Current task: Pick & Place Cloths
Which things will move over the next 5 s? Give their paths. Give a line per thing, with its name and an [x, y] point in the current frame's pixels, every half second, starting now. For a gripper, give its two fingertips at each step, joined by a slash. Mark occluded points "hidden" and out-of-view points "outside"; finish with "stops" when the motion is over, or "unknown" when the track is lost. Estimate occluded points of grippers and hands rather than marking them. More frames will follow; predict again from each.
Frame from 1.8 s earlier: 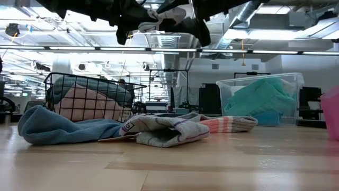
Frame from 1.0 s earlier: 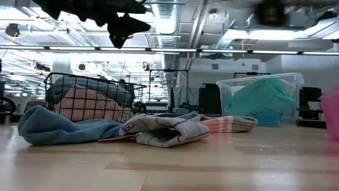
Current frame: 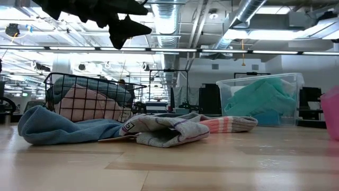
blue sock: [68, 128] [68, 128] [75, 128] [82, 123] [91, 99] [112, 67] [132, 35] [133, 33] [133, 32] [200, 13] hidden
robot's left gripper: [149, 28]/[147, 13] [125, 40]/[101, 16] [105, 108]/[68, 105] [96, 136]/[82, 137] [102, 80]/[102, 80] [135, 29]/[135, 29] [142, 22]/[142, 22] [141, 14]/[141, 14] [142, 12]/[141, 11] [137, 17]/outside [138, 19]/[132, 1]
robot's right gripper: outside outside outside outside outside outside/[197, 0] outside/[164, 17] [142, 11]/[152, 32] [148, 21]/[148, 22] outside outside

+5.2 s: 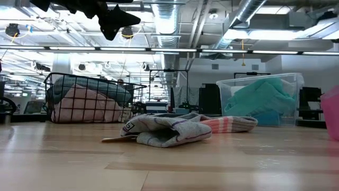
grey sock with pink stripes: [206, 123] [206, 123] [206, 123] [206, 123] [206, 123] [201, 123] [191, 111] [183, 74] [167, 66] [164, 67] [168, 68]
grey sock with purple lines: [165, 131] [165, 131] [165, 131] [165, 131] [165, 131] [165, 131] [164, 131] [160, 132] stops
robot's left gripper: [138, 19]/[132, 1] [139, 22]/[135, 5] [140, 21]/[136, 4] [157, 33]/[153, 17] [174, 94]/[171, 93] [162, 137]/[161, 141] [166, 98]/[167, 98] [165, 7]/[165, 7] outside outside outside
robot's right gripper: outside outside outside outside outside outside outside outside/[218, 9] outside/[186, 5] [151, 19]/[159, 33] [160, 14]/[160, 15]

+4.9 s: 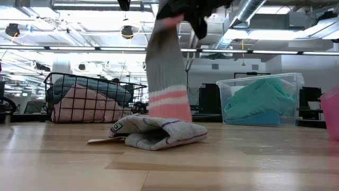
grey sock with pink stripes: [168, 68] hidden hidden hidden [336, 79] [335, 77] [334, 76] hidden hidden hidden hidden
robot's left gripper: outside outside outside outside outside outside outside outside outside outside [156, 38]/[142, 24]
robot's right gripper: [156, 20]/[157, 20] outside outside outside outside outside outside outside outside outside outside

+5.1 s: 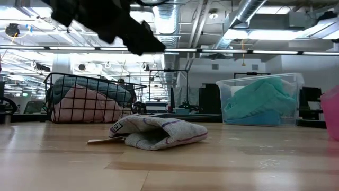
grey sock with purple lines: [158, 133] [158, 133] [159, 125] [160, 112] hidden [121, 2] [133, 2] [144, 3] [135, 3] [188, 3] [319, 34]
robot's left gripper: [163, 48]/[147, 35] [154, 132]/[119, 136] [158, 146]/[153, 149] [172, 25]/[172, 24] outside outside outside outside outside outside outside

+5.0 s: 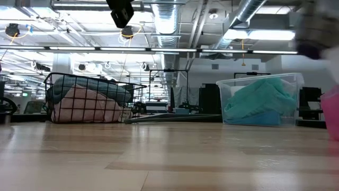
robot's left gripper: outside outside outside outside outside outside outside [76, 8]/[76, 8] [75, 32]/[75, 32] [77, 34]/[77, 34] [77, 33]/[77, 33]
robot's right gripper: outside outside outside outside outside outside outside [281, 5]/[281, 5] [279, 22]/[279, 22] [278, 30]/[278, 30] [278, 30]/[277, 31]

